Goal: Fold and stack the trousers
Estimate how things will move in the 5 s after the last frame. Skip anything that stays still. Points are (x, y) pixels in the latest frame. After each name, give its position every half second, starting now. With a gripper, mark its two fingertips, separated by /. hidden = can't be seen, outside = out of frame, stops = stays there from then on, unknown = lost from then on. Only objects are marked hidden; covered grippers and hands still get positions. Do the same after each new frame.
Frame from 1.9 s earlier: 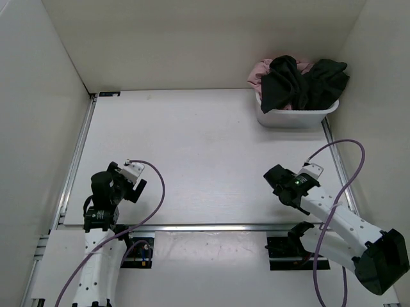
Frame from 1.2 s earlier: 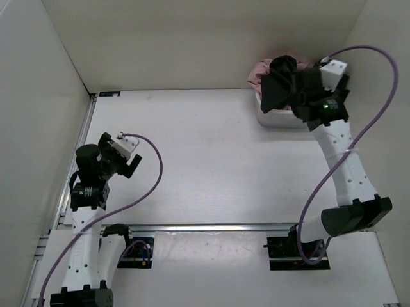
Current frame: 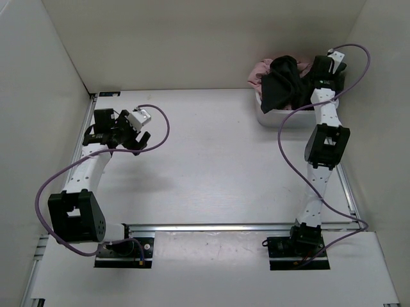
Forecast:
black trousers: (302, 83) (298, 80) (256, 52) (194, 86) (207, 149) (215, 165) (220, 162) (220, 159) stops
robot's left gripper: (133, 130)/(147, 144) (127, 130)/(143, 146) (119, 132)/(139, 143) (90, 98)/(115, 106) (146, 131)/(159, 146) (170, 176)/(176, 193) (170, 169)/(171, 170) (167, 147)/(167, 148) (169, 151)/(169, 152) (169, 153)/(169, 154) (168, 154)/(168, 155)
robot's right gripper: (313, 82)/(325, 87) (326, 70)/(328, 70) outside (189, 13)/(191, 13) (251, 106)/(253, 106) (256, 144)/(274, 151) (280, 167)/(294, 178) (265, 157)/(273, 163) (264, 143)/(274, 151) (260, 145)/(271, 155) (267, 149)/(267, 149)

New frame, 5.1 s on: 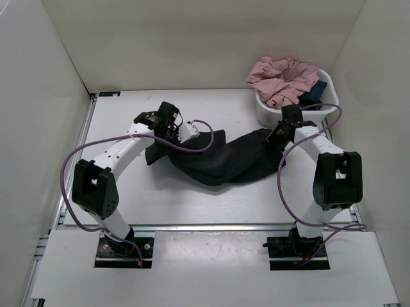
black trousers: (218, 157) (199, 113) (187, 138) (189, 138) (196, 141) (198, 143) (201, 142) (188, 151) (194, 157) (197, 157) (197, 156)
robot's left gripper: (165, 152)/(165, 153) (117, 88)/(120, 91) (139, 123)/(151, 134) (89, 135)/(108, 143) (92, 158)/(110, 159) (103, 156)/(118, 153) (104, 151)/(104, 151) (77, 165)/(78, 165) (92, 149)/(92, 149) (87, 138)/(103, 136) (94, 166)/(101, 164)
robot's right gripper: (266, 146)/(266, 146) (260, 119)/(260, 119) (254, 135)/(254, 135) (268, 138)/(268, 138) (277, 149)/(277, 149) (277, 153)/(277, 153) (283, 147)/(283, 147) (298, 149)/(298, 149) (294, 167)/(294, 167) (288, 171)/(288, 171) (287, 169)/(287, 169)

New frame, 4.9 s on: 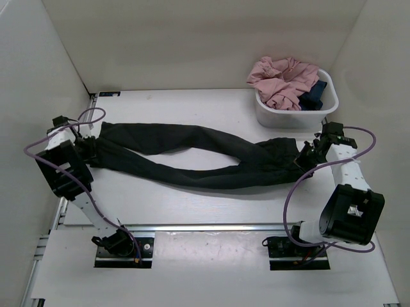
black trousers: (197, 157) (197, 155) (197, 156) (197, 156) (197, 152) (198, 150) (209, 175) (212, 181) (211, 184) stops
robot's left gripper: (93, 163)/(100, 162) (92, 166)/(101, 164) (83, 170)/(95, 166) (93, 170)/(94, 169) (89, 162)/(89, 162) (77, 181)/(78, 181) (77, 208)/(78, 208) (68, 217)/(75, 218) (67, 183)/(77, 184) (74, 160)/(85, 161) (127, 129)/(139, 134)
robot's right gripper: (287, 170)/(287, 170) (288, 167)/(288, 167) (288, 167)/(288, 167) (288, 166)/(288, 166) (296, 136)/(296, 136) (295, 184)/(295, 184) (297, 208)/(297, 208) (304, 205)/(314, 223) (301, 179)/(312, 191) (300, 175)/(311, 186) (299, 147)/(312, 159)

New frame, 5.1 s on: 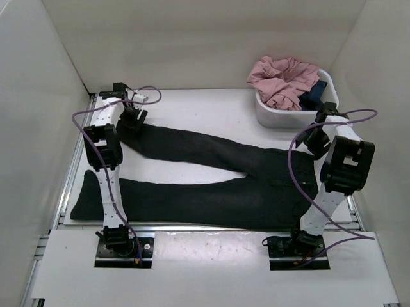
black trousers: (209, 184) (204, 186) (201, 188) (200, 188) (199, 187) (198, 183) (197, 179) (197, 188) (195, 199) (192, 201) (192, 200)
robot's left gripper: (127, 128)/(139, 133) (126, 143)/(126, 143) (108, 163)/(111, 163) (94, 161)/(109, 163) (92, 148)/(108, 148) (105, 147)/(105, 147) (99, 116)/(99, 116) (80, 163)/(80, 164) (69, 171)/(70, 171) stops
robot's right gripper: (298, 148)/(311, 160) (300, 156)/(301, 156) (298, 157)/(299, 157) (298, 156)/(298, 157) (298, 157)/(299, 157) (299, 158)/(299, 158) (304, 144)/(305, 145) (308, 174)/(308, 174) (306, 192)/(306, 192) (301, 207)/(301, 207) (300, 212)/(300, 213)

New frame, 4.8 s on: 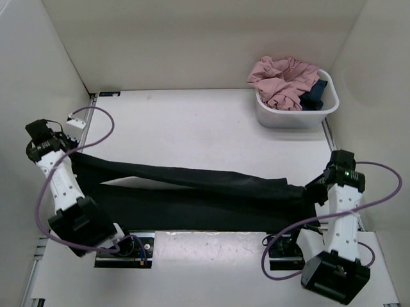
black trousers: (191, 198) (193, 205) (193, 205) (193, 205) (193, 205) (193, 205) (192, 205) (192, 205) (199, 189) (206, 164) (208, 159)
robot's left gripper: (67, 157)/(68, 157) (78, 203)/(81, 205) (58, 185)/(74, 195) (76, 206)/(87, 210) (68, 197)/(80, 200) (78, 207)/(82, 207) (73, 193)/(74, 193) (70, 191)/(85, 195) (86, 194)/(88, 194) (96, 153)/(107, 156) (80, 142)/(97, 147)
robot's right gripper: (305, 197)/(305, 197) (294, 207)/(305, 222) (299, 189)/(317, 205) (288, 210)/(305, 224) (285, 212)/(302, 225) (285, 212)/(302, 225) (285, 212)/(302, 225) (286, 211)/(304, 224) (292, 206)/(292, 206) (295, 150)/(307, 157) (311, 145)/(325, 156)

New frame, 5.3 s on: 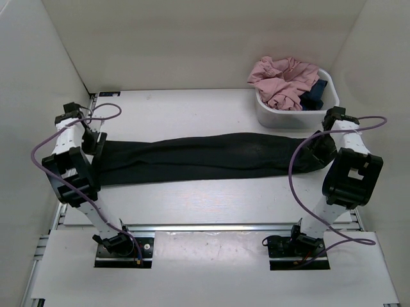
robot's left gripper: (83, 156)/(100, 160) (82, 173)/(99, 171) (100, 176)/(100, 176) (85, 162)/(90, 162) (87, 174)/(93, 173) (94, 164)/(104, 163) (98, 165)/(100, 165) (93, 158)/(93, 158) (87, 176)/(87, 176) (82, 179)/(90, 180) (81, 180)/(91, 181)
robot's right gripper: (302, 158)/(315, 169) (302, 161)/(312, 170) (307, 166)/(307, 166) (320, 143)/(320, 143) (314, 162)/(314, 162) (314, 163)/(314, 163) (314, 162)/(314, 162) (316, 161)/(316, 161) (315, 175)/(315, 175) (306, 173)/(320, 189) (299, 179)/(305, 188)

